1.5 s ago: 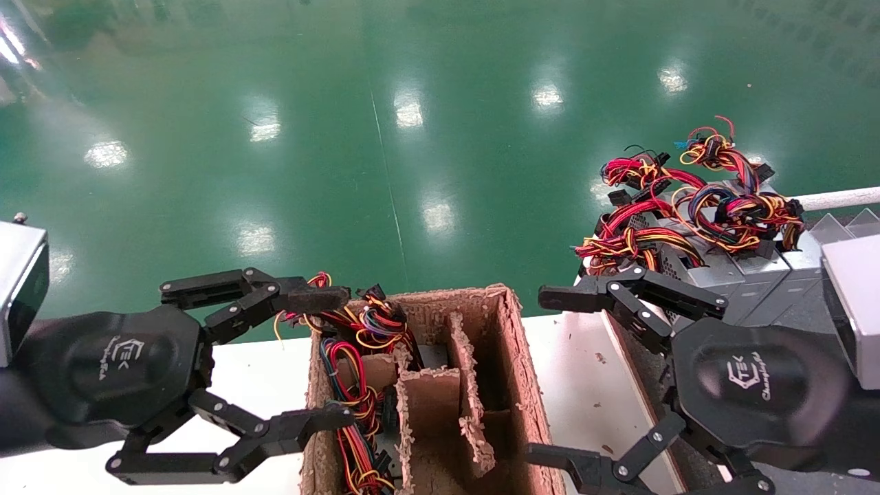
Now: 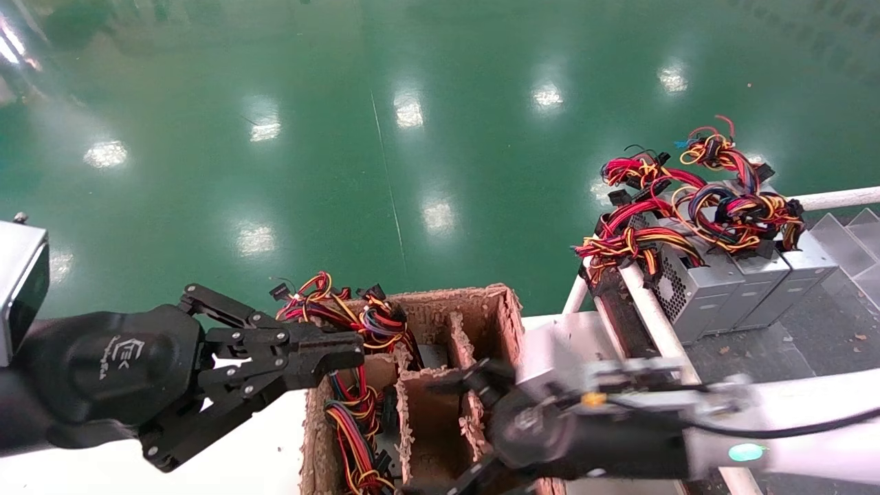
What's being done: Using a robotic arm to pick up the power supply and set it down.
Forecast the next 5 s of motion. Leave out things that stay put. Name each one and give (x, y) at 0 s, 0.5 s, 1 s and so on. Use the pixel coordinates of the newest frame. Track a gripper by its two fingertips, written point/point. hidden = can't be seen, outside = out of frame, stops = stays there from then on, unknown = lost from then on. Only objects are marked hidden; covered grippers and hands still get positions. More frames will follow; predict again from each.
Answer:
grey power supply with colored cables: (371, 476) (371, 476) (371, 476) (371, 476) (371, 474) (382, 410) (517, 261) (682, 290) (794, 307) (761, 316) (752, 319)
robot's left gripper: (364, 357)/(364, 348) (362, 370)/(362, 336) (352, 404)/(353, 309) (337, 432)/(340, 291) (332, 439)/(336, 288) stops
robot's right gripper: outside/(424, 414) outside/(365, 436) (326, 494)/(346, 434) (326, 472)/(336, 444) (327, 438)/(330, 430) (365, 313)/(367, 308) (524, 152)/(526, 147) (737, 166)/(739, 161) (838, 208)/(841, 205) (765, 223)/(767, 219) (770, 231)/(773, 228)

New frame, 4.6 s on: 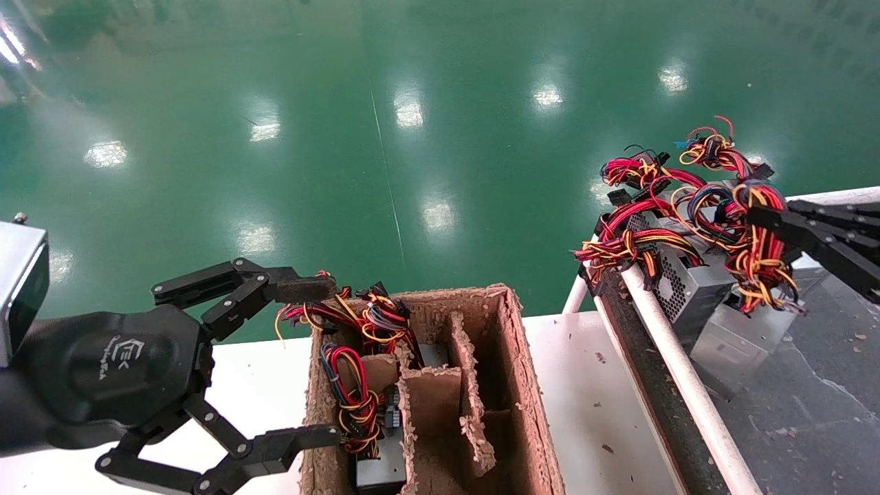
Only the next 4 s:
grey power supply with colored cables: (747, 318) (757, 323) (771, 336) (750, 325) (737, 320) (728, 318) stops
robot's right gripper: (757, 220)/(759, 217) (780, 239)/(782, 235) (820, 257)/(822, 253) (780, 238)/(782, 234) (765, 230)/(768, 225) (756, 225)/(767, 208) (697, 256)/(716, 214) (640, 304)/(659, 235) (586, 363)/(599, 272)

